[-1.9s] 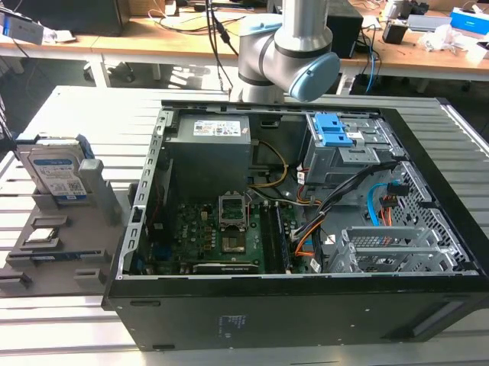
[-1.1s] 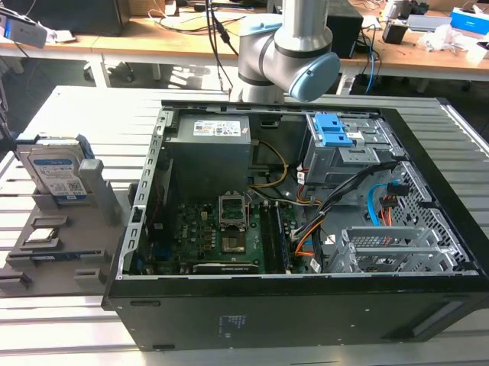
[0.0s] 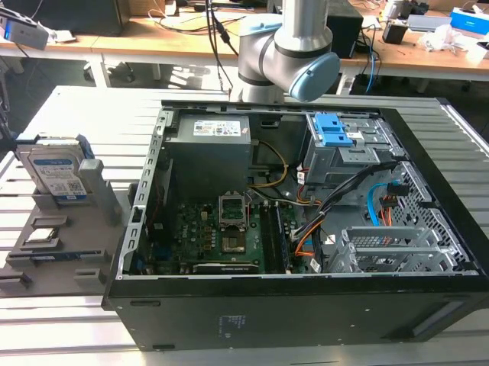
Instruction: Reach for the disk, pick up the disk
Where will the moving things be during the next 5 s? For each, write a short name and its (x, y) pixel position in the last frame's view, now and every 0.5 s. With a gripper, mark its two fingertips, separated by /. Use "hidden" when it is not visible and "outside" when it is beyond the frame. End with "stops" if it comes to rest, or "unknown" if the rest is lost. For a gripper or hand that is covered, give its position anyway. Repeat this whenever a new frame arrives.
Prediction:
gripper: (5, 148)/(5, 148) (5, 148)/(5, 148) (5, 147)/(5, 148) (5, 147)/(5, 148) (5, 147)/(5, 148) (5, 147)/(5, 148) (5, 147)/(5, 148) (8, 142)/(1, 153) (10, 136)/outside (14, 130)/(1, 152) (22, 119)/(9, 140)

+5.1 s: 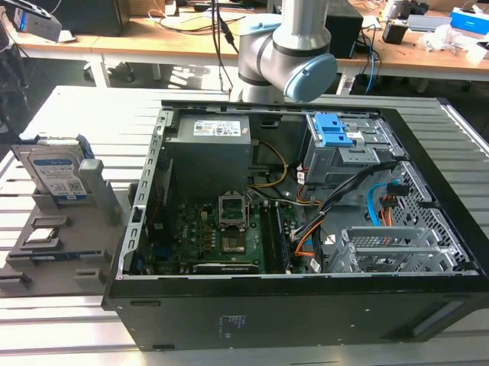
gripper: (22, 120)/(10, 140) (24, 123)/(12, 144) (27, 128)/(15, 149) (28, 131)/(17, 152) (30, 133)/(19, 154) (31, 136)/(20, 157) (34, 140)/(23, 161) (37, 143)/(26, 164) (40, 146)/(29, 167) stops

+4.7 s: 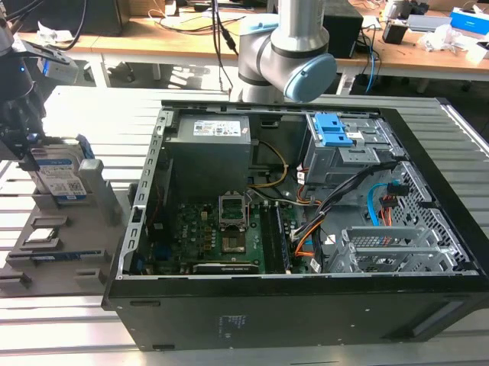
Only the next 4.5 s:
hard disk in blue caddy: (57, 169) (57, 169) (57, 169) (57, 169) (57, 169) (57, 167) (55, 165) (54, 161) (52, 157) (51, 155)
gripper: (40, 147)/(30, 168) (40, 151)/(32, 166) (39, 153)/(33, 165) (39, 153)/(33, 165) (39, 153)/(33, 165) (39, 153)/(33, 164) (36, 148)/(30, 159) (34, 144)/(28, 156) (32, 141)/(26, 152) (30, 138)/(24, 149)

